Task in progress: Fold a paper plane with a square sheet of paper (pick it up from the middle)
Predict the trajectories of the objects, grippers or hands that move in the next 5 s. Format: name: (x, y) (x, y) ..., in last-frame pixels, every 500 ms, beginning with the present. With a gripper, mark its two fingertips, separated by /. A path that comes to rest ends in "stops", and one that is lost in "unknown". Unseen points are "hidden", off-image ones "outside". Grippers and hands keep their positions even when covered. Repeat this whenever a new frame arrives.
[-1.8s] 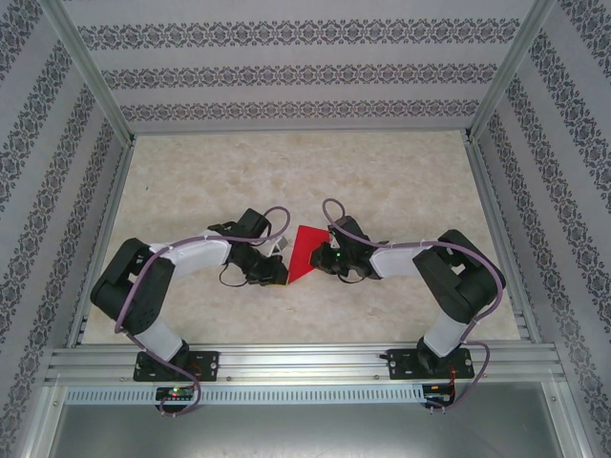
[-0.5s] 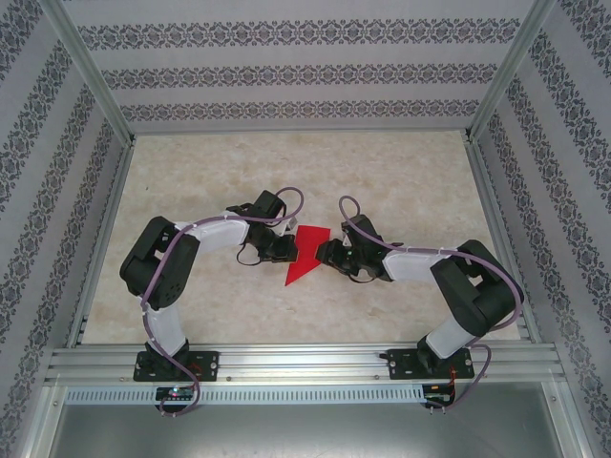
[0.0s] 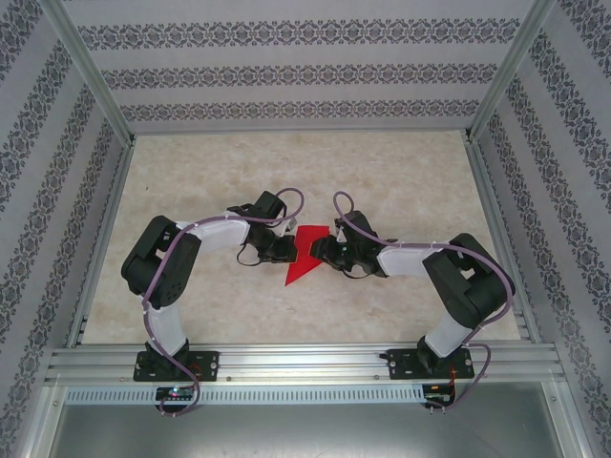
robot's left gripper: (292, 261)/(294, 261) (287, 259)/(295, 259) (282, 267)/(294, 270) (282, 266)/(294, 273) (280, 263)/(291, 270) (280, 265)/(286, 268) (282, 266)/(283, 266) (284, 271)/(284, 272) stops
robot's right gripper: (310, 253)/(319, 258) (310, 256)/(313, 258) (306, 253)/(308, 254) (305, 251)/(308, 252) (304, 249)/(307, 250) (304, 248)/(307, 249) (304, 249)/(308, 251) (323, 246)/(331, 251) (316, 254)/(322, 257) (286, 250)/(290, 252) (283, 253)/(286, 254)

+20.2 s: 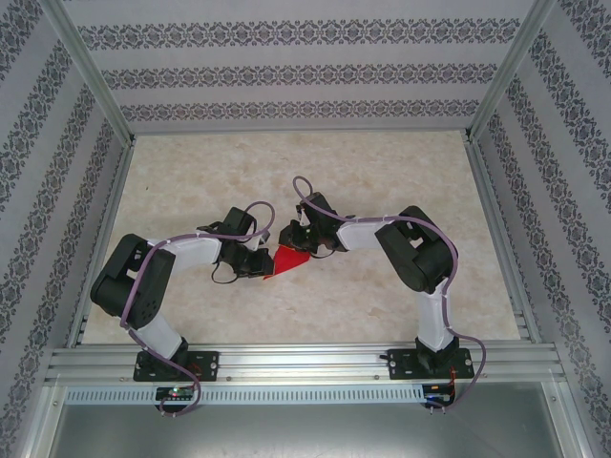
robot's left gripper: (270, 274)/(273, 274) (267, 282)/(270, 281) (280, 261)/(282, 260) (279, 267)/(279, 267) (279, 267)/(279, 267) (279, 267)/(279, 267) (279, 267)/(279, 267) (279, 267)/(279, 267) (279, 267)/(279, 267) (281, 270)/(282, 270) (282, 279)/(282, 279)
robot's right gripper: (279, 244)/(283, 245) (279, 244)/(282, 245) (279, 244)/(282, 245) (278, 244)/(281, 245) (282, 237)/(285, 239) (281, 251)/(284, 252) (288, 244)/(290, 245) (301, 233)/(303, 235) (315, 221)/(318, 223) (306, 214)/(310, 216) (286, 254)/(289, 255)

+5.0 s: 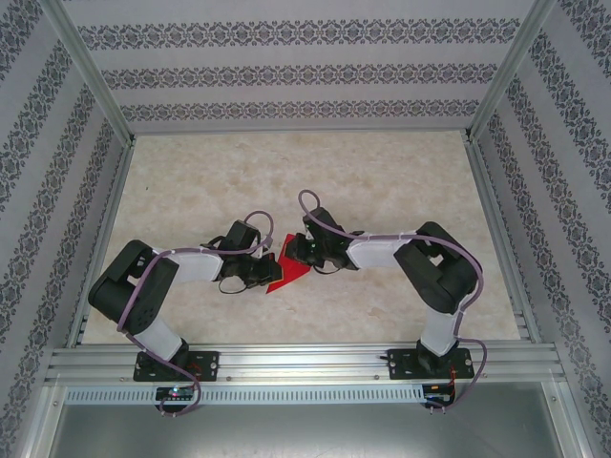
robot's left gripper: (282, 279)/(282, 279) (281, 280)/(281, 280) (283, 272)/(285, 272) (275, 282)/(278, 281) (275, 288)/(279, 286) (271, 291)/(272, 291) (276, 279)/(277, 279) (284, 275)/(285, 275) stops
robot's right gripper: (286, 254)/(289, 255) (285, 256)/(287, 257) (285, 255)/(287, 256) (285, 255)/(287, 256) (285, 255)/(287, 256) (284, 255)/(286, 256) (284, 255)/(286, 256) (283, 254)/(285, 255) (296, 242)/(298, 243) (290, 237)/(294, 239) (294, 251)/(297, 252)

